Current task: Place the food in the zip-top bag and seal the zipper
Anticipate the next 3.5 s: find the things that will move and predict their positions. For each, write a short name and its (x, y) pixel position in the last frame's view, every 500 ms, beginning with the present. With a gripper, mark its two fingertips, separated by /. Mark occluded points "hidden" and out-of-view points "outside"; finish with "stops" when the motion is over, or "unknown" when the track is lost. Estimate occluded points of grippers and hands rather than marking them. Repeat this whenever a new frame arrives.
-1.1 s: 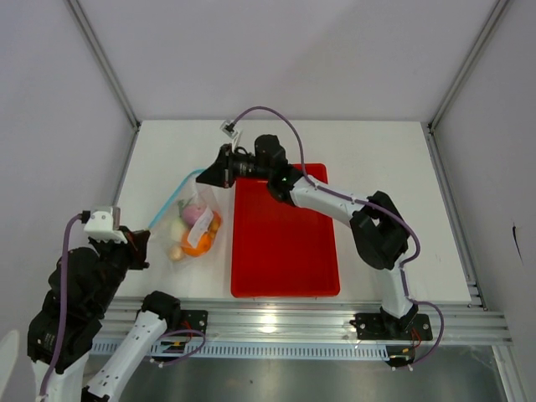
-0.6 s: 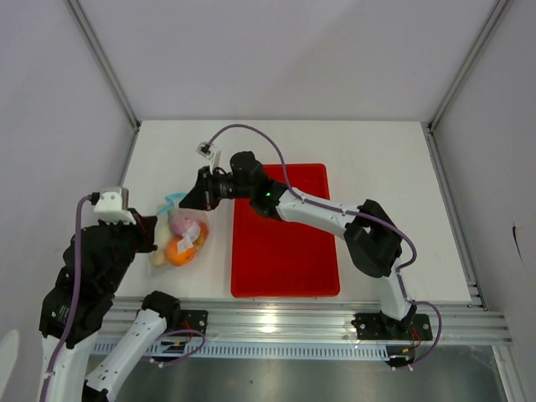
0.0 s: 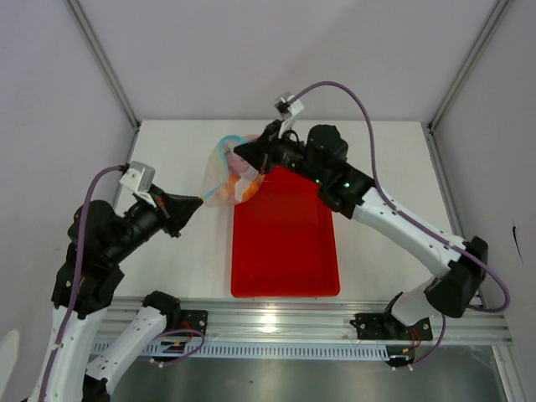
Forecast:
clear zip-top bag with food: (233, 172) (246, 198) (177, 240) (189, 245) (188, 229) (188, 210) (189, 209) (195, 205)
robot's left gripper: (200, 198)/(200, 198) (192, 190)/(192, 190) (143, 198)/(144, 197) (130, 224)/(153, 211) (123, 219)/(153, 205) (134, 216)/(164, 208) (146, 218)/(175, 212) (165, 218)/(191, 213)
robot's right gripper: (234, 149)/(234, 149) (244, 166)/(244, 166) (193, 215)/(193, 215) (192, 225)/(192, 225) (197, 190)/(197, 190) (201, 185)/(211, 185) (195, 165)/(213, 159) (271, 137)/(302, 134)

